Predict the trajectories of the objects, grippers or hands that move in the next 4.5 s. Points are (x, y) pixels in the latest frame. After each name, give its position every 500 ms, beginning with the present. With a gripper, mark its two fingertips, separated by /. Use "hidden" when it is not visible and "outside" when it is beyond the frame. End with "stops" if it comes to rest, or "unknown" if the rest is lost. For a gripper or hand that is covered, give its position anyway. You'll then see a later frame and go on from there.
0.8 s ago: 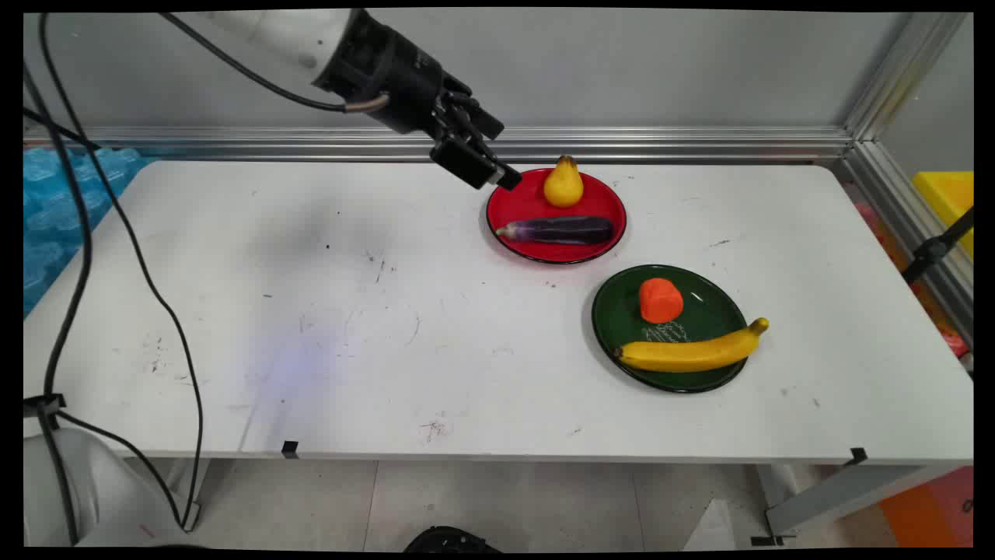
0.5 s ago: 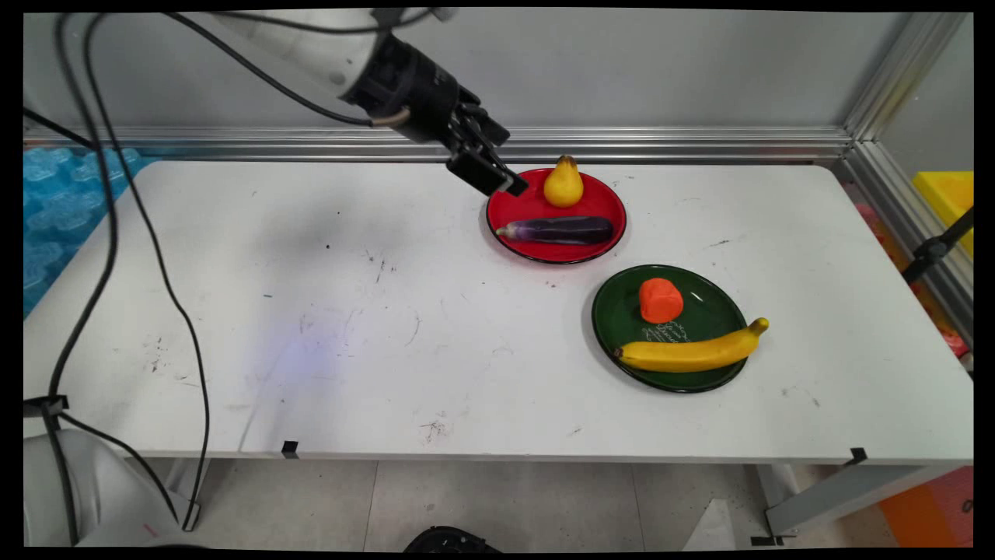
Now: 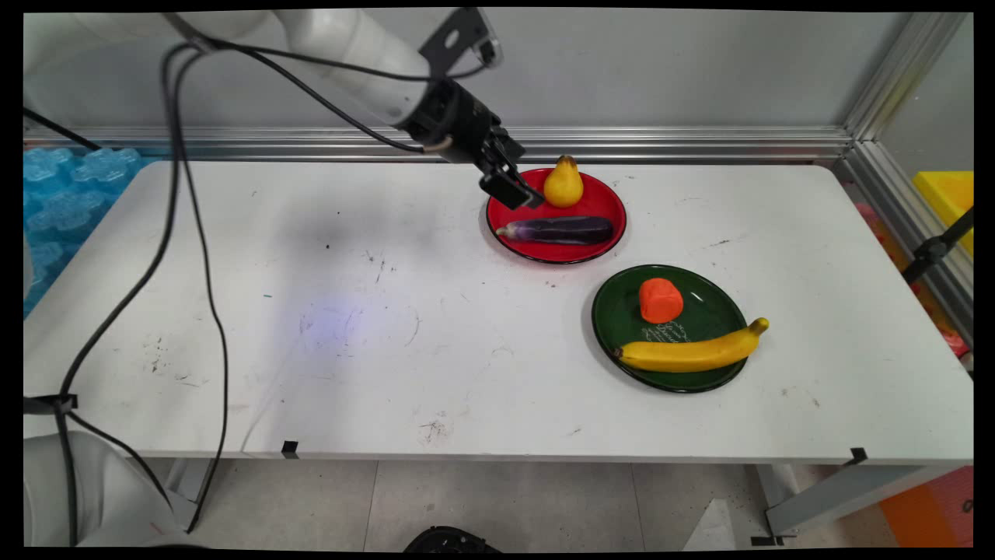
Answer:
purple eggplant: (560, 230) (560, 230) (560, 230) (560, 230) (559, 227) (557, 216) (548, 209) (516, 230) (488, 267) (482, 295)
black robot gripper: (536, 204)/(519, 152) (543, 220)/(530, 173) (549, 234)/(540, 193) (553, 243)/(546, 208) (554, 245)/(550, 217) (551, 229)/(548, 207) (541, 219)/(540, 200) (508, 240)/(508, 218) (481, 278)/(482, 254) (474, 306)/(476, 283)

